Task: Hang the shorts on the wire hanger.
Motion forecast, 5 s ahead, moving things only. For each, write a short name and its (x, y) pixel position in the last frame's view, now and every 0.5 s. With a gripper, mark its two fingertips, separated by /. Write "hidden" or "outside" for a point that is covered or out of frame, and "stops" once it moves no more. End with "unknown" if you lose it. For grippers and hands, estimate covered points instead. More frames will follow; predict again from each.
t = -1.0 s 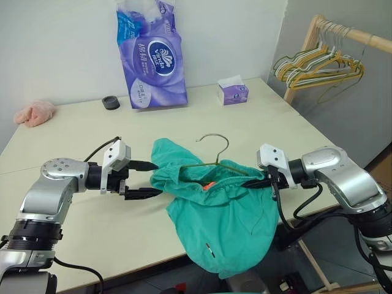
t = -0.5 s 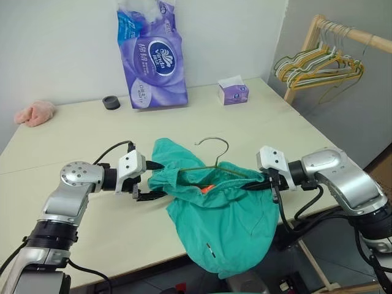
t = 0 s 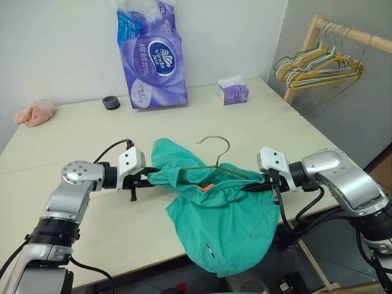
teal green shorts: (219, 209) (222, 212) (224, 212) (222, 212) (229, 208) (270, 200) (335, 186) (367, 152) (371, 146) (371, 148) (369, 149)
olive green wire hanger: (216, 175) (220, 176) (221, 174) (219, 173) (236, 159) (296, 159) hidden hidden hidden hidden hidden
left gripper: (162, 170)/(161, 183) (160, 175)/(160, 180) (162, 174)/(163, 182) (161, 164)/(167, 183) (153, 154)/(163, 175) (208, 146)/(214, 175) (256, 130)/(262, 163) (282, 114)/(292, 149) (294, 112)/(304, 148) (303, 114)/(312, 149) (311, 114)/(319, 151)
right gripper: (240, 189)/(242, 186) (244, 192)/(245, 189) (245, 192)/(247, 189) (242, 191)/(244, 188) (255, 185)/(257, 183) (305, 190)/(308, 188) outside outside outside outside outside

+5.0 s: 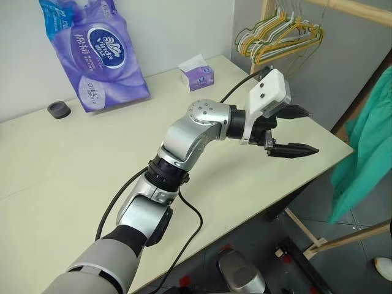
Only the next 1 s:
left gripper: (311, 114)/(319, 151) (271, 107)/(285, 136) (232, 100)/(251, 122)

